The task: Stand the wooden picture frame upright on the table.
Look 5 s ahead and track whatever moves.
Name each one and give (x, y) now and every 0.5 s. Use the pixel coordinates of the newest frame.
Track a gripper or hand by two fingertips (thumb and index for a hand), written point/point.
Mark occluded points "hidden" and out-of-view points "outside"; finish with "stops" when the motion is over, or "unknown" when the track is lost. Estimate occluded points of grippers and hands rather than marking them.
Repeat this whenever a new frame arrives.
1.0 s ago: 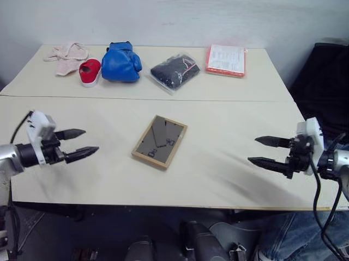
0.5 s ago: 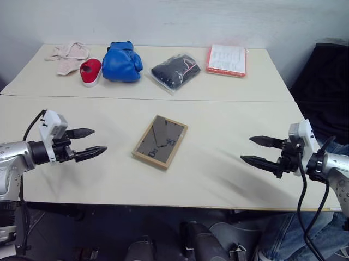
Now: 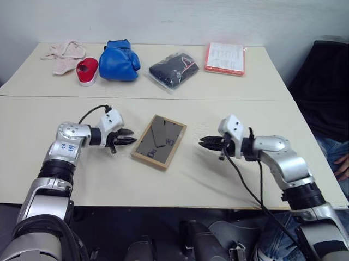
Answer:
wooden picture frame: (160, 141) (171, 145) (172, 145) (171, 141) (167, 135) (169, 130) (170, 126) (170, 124) (168, 121) (161, 117) (162, 119)
left gripper: (134, 133)/(137, 140) (150, 147)/(151, 149) (152, 156)/(151, 157) (173, 151)/(170, 155) (167, 151)/(164, 154) (168, 148)/(165, 152) (168, 146)/(165, 150) (168, 144)/(165, 148) (168, 142)/(164, 146) stops
right gripper: (200, 139)/(198, 143) (189, 140)/(189, 141) (191, 148)/(191, 150) (189, 150)/(189, 152) (196, 140)/(194, 150) (184, 125)/(179, 141) (188, 114)/(179, 134) (201, 115)/(193, 139) (204, 114)/(200, 132) (186, 119)/(187, 104) (188, 114)/(189, 101)
human hand: (334, 163)/(334, 175) (332, 161)/(332, 172) (333, 163)/(333, 174) (340, 169)/(340, 180) (335, 164)/(334, 176) (334, 164)/(333, 175) (334, 163)/(333, 174) (334, 163)/(333, 174) (332, 161)/(332, 173) (329, 158)/(330, 169) (330, 155)/(333, 167)

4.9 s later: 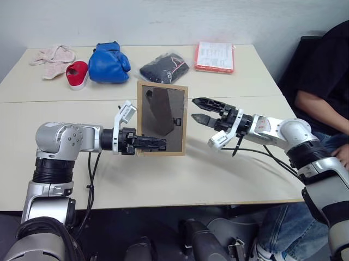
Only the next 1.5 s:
wooden picture frame: (162, 119) (162, 119) (165, 123) (166, 111)
left gripper: (166, 144)/(163, 145) (164, 144)/(162, 144) (134, 139)/(128, 129) (121, 148)/(110, 126)
right gripper: (191, 115)/(192, 100) (178, 111)/(176, 104) (177, 117)/(174, 109) (176, 122)/(179, 111)
human hand: (330, 156)/(333, 167) (330, 154)/(332, 166) (325, 154)/(328, 164) (323, 156)/(324, 167)

